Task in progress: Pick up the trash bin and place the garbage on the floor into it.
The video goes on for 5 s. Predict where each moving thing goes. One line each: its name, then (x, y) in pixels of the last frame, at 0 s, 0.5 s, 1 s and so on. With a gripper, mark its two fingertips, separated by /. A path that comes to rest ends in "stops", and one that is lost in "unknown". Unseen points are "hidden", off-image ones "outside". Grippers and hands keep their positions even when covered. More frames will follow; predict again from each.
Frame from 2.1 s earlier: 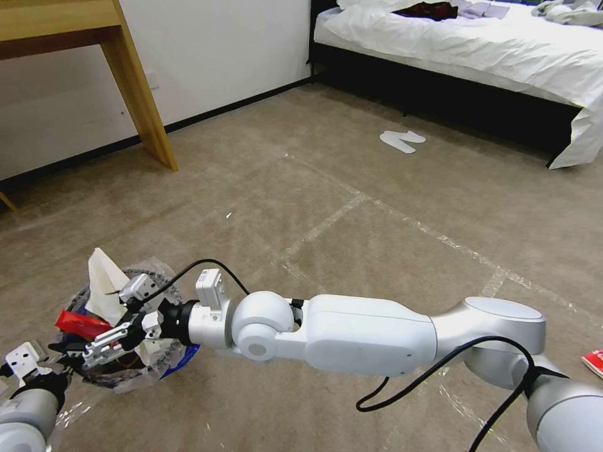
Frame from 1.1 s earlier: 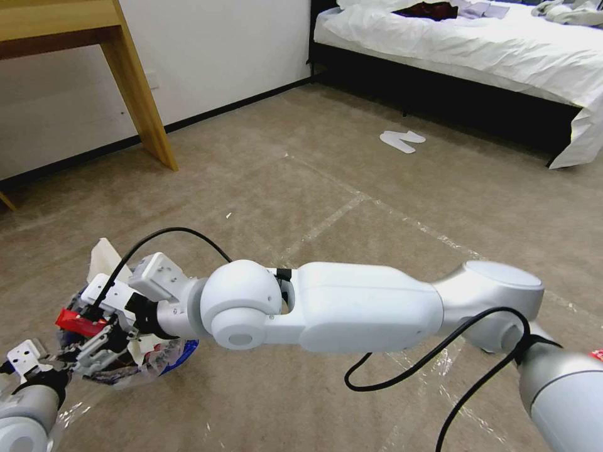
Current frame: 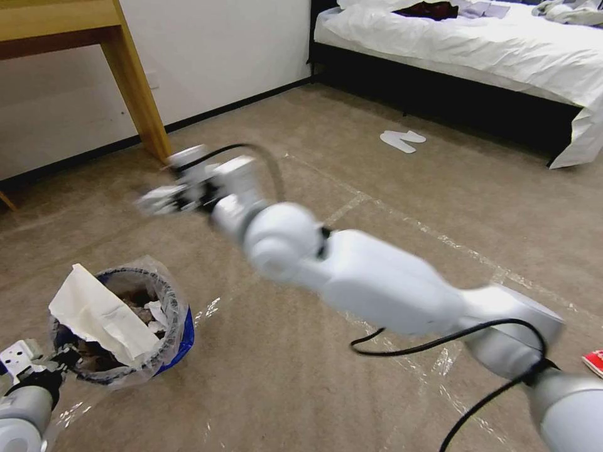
light blue face mask: hidden (483, 334) (483, 334) (483, 334) hidden hidden hidden hidden hidden hidden (103, 300)
robot's right gripper: (188, 163)/(136, 185) (404, 174)/(366, 170) (477, 253)/(441, 240) (506, 317)/(469, 301) (502, 337)/(466, 322) (500, 343)/(470, 331) (495, 344)/(485, 340) (485, 330)/(485, 330) (386, 200)/(386, 200) (172, 210)/(172, 210) (130, 327)/(129, 327)

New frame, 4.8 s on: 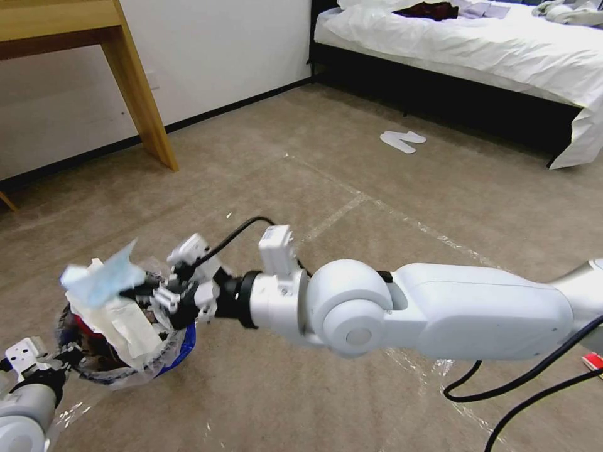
blue trash bin with liner: (126, 327) (122, 324) (123, 323) (125, 322) (124, 321) (126, 324) (124, 323) (114, 320) (100, 320) (109, 322) (116, 318)
red box: (89, 327) (86, 322) (87, 323) (89, 321) (89, 320) (90, 323) (88, 322) (76, 318) (60, 321) (70, 321) (76, 317)
white paper tissue: (112, 313) (106, 307) (108, 306) (111, 305) (111, 306) (112, 310) (109, 308) (96, 305) (80, 305) (89, 307) (95, 303)
light blue face mask: (104, 279) (102, 332) (111, 326) (122, 320) (129, 320) (141, 322) hidden (140, 326) (128, 325) (138, 326) (143, 324)
robot's left gripper: (79, 338)/(79, 338) (76, 337)/(76, 337) (77, 335)/(77, 334) (79, 334)/(80, 333) (78, 333)/(79, 333) (79, 336)/(79, 336) (80, 337)/(80, 337) (65, 333)/(66, 333) (49, 335)/(49, 335) (56, 337)/(56, 337) (67, 332)/(68, 332)
robot's right gripper: (128, 289)/(128, 289) (119, 343)/(119, 343) (136, 328)/(136, 328) (138, 316)/(138, 316) (140, 314)/(134, 322) (147, 299)/(124, 331) (145, 295)/(109, 343) (193, 131)/(141, 143) (450, 61)/(404, 54) (557, 178)/(494, 175) (559, 220)/(499, 213)

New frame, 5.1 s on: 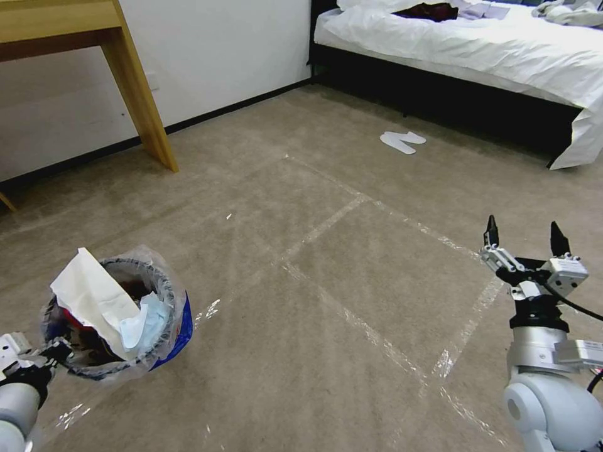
robot's right gripper: (556, 225)/(494, 218) (535, 232)/(477, 225) (528, 232)/(471, 225) (525, 232)/(468, 226) (522, 232)/(466, 226) (518, 232)/(461, 226) (508, 231)/(453, 226) (499, 232)/(445, 228) stops

